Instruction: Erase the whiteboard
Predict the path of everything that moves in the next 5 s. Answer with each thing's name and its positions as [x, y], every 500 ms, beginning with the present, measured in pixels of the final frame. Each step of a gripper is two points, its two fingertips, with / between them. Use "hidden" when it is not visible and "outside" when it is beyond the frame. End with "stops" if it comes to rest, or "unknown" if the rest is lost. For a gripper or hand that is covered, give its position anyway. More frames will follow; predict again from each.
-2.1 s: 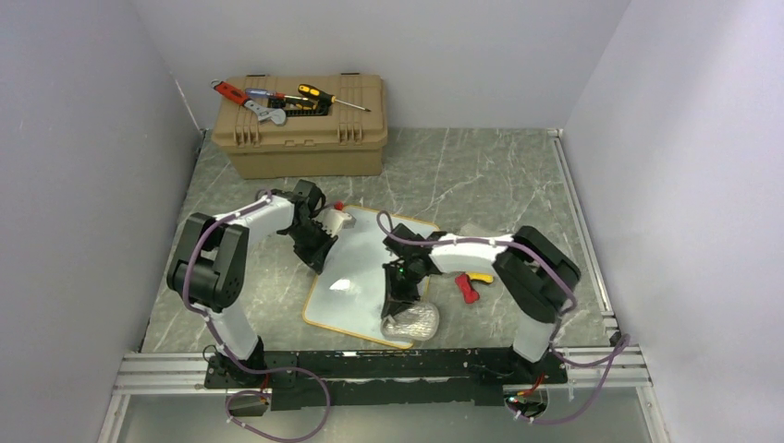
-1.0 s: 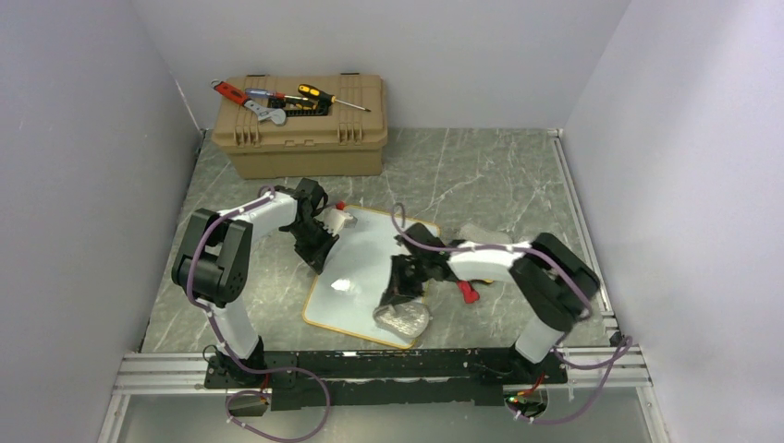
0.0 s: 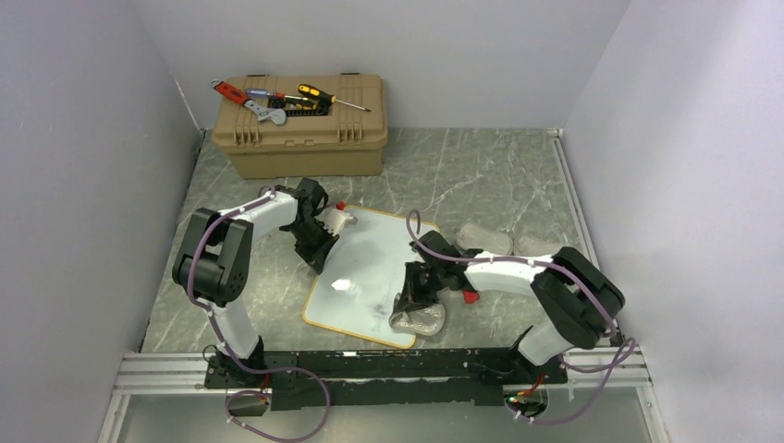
silver-grey cleaning pad: [418, 318] [386, 310] [412, 317] [376, 313] [415, 310] [418, 301] [391, 288] [398, 295] [414, 306] stops
robot's right gripper: [400, 311]/[401, 312] [363, 304]/[363, 304] [396, 302]/[396, 302] [352, 301]/[353, 301] [414, 283]/[415, 283] [409, 281]/[409, 281] [389, 282]/[389, 282] [382, 294]/[383, 294] [388, 316]/[393, 311] [377, 312]/[406, 296] [385, 318]/[402, 308]

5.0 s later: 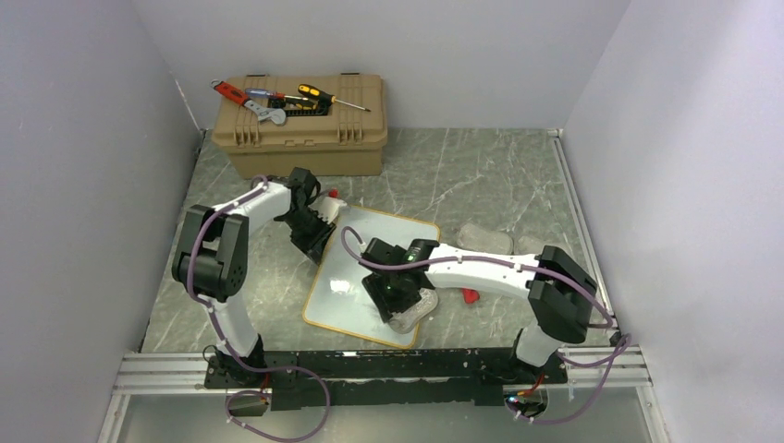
silver-grey cleaning pad: [413, 308] [408, 303] [391, 287] [366, 263] [342, 239] [336, 216] [340, 223] [330, 211] [329, 207] [330, 206] [321, 188]
robot's left gripper: [315, 259]/[320, 262] [296, 220]/[318, 237] [307, 219]/[321, 243] [323, 218]/[330, 248] [328, 217]/[334, 245] [329, 219]/[333, 235] [328, 217]/[334, 244] [326, 216]/[332, 244] [322, 202]/[332, 228] [324, 209]/[324, 209] [311, 190]/[311, 190]
robot's right gripper: [385, 318]/[400, 309] [392, 325]/[392, 325] [370, 227]/[370, 227] [353, 205]/[353, 205] [331, 211]/[331, 211] [321, 208]/[321, 208] [319, 205]/[320, 205] [324, 192]/[324, 192] [318, 189]/[318, 189] [316, 192]/[316, 192] [316, 183]/[328, 199]

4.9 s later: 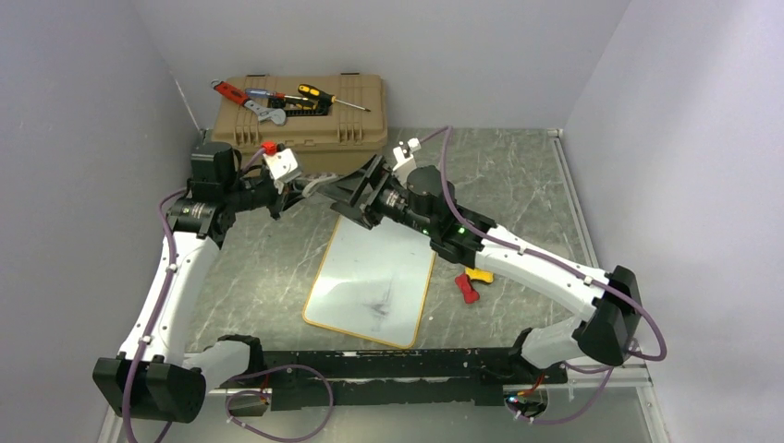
silver-grey cleaning pad: [321, 187] [319, 193] [320, 198] [383, 257] [422, 311] [411, 314] [411, 319] [402, 300] [386, 245] [396, 233] [379, 226]
robot's left gripper: [312, 190]/[312, 190] [311, 195]/[311, 195] [311, 202]/[311, 202] [310, 205]/[320, 224] [306, 222]/[321, 241] [289, 230]/[305, 245] [310, 257]/[322, 270] [321, 257]/[326, 264] stops
robot's right gripper: [320, 188]/[333, 203] [307, 181]/[317, 195] [308, 185]/[311, 190] [372, 233]/[373, 234] [407, 313]/[408, 313] [387, 314]/[387, 314] [385, 319]/[385, 319] [378, 314]/[379, 314] [360, 222]/[360, 222] [392, 223]/[392, 223] [365, 227]/[366, 227]

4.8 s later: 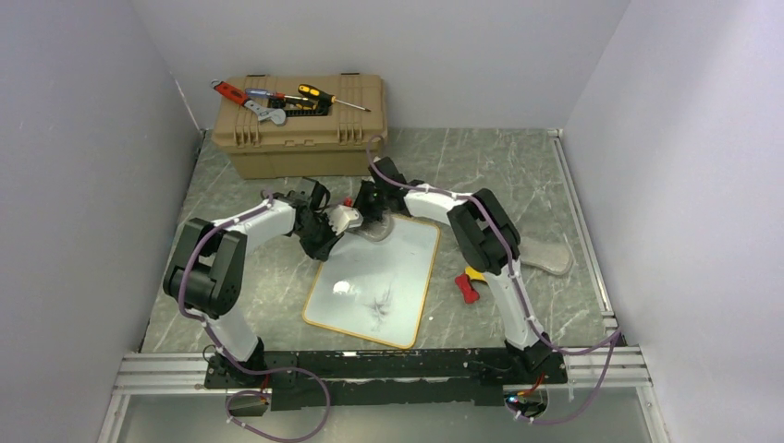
silver-grey cleaning pad: [374, 225] [391, 228] [389, 240] [373, 259] [394, 282] [416, 297] [403, 295] [418, 303] [409, 301] [425, 304] [404, 299]
robot's right gripper: [349, 221]/[350, 221] [410, 231]/[411, 232] [352, 229]/[353, 229] [384, 254]/[384, 254] [388, 289]/[388, 289] [366, 292]/[367, 292] [388, 296]/[388, 296] [407, 301]/[407, 301] [378, 295]/[378, 295] [410, 295]/[410, 295] [379, 292]/[379, 293]

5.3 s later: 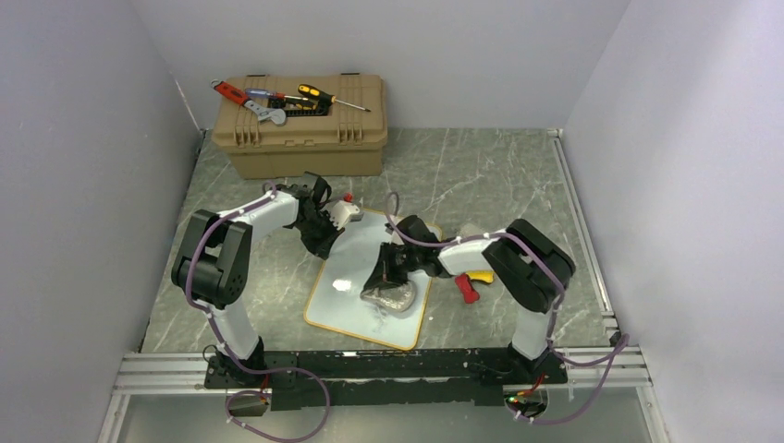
silver-grey cleaning pad: [390, 295] [402, 299] [415, 303] [403, 295] [410, 308] [391, 310] [393, 313] [400, 316] [407, 318] [420, 291] [434, 263]
robot's right gripper: [369, 288]/[369, 288] [394, 293]/[395, 293] [376, 288]/[377, 288] [390, 289]/[390, 289] [394, 297]/[395, 297] [368, 312]/[368, 312] [393, 328]/[393, 328] [365, 325]/[365, 325] [388, 319]/[389, 319] [353, 297]/[353, 297] [410, 242]/[410, 242]

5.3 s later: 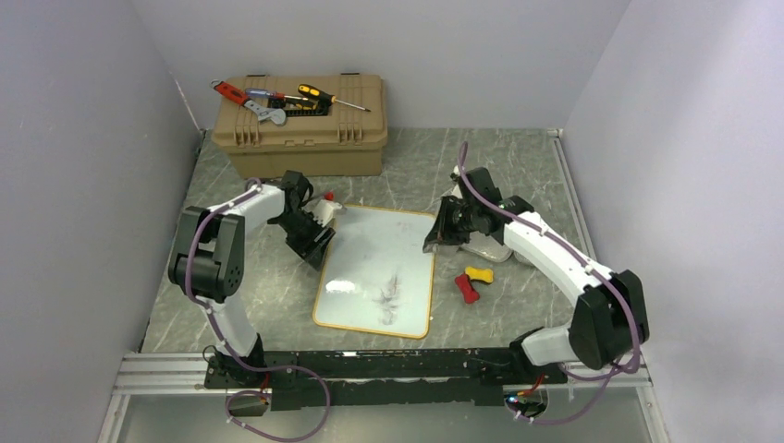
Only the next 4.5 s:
silver-grey cleaning pad: [442, 246] [440, 211] stops
robot's left gripper: [309, 258]/[319, 268] [297, 240]/[315, 253] [293, 238]/[309, 247] [296, 237]/[309, 245] [305, 246]/[316, 255] [310, 250]/[321, 263] [312, 252]/[318, 261] [311, 260]/[311, 261] stops
robot's right gripper: [429, 240]/[429, 240] [425, 200]/[426, 201] [420, 198]/[426, 200] [416, 188]/[437, 195] [416, 214]/[448, 221] [405, 245]/[436, 253] [398, 240]/[425, 252] [397, 239]/[425, 252] [395, 250]/[424, 261] [391, 244]/[419, 259]

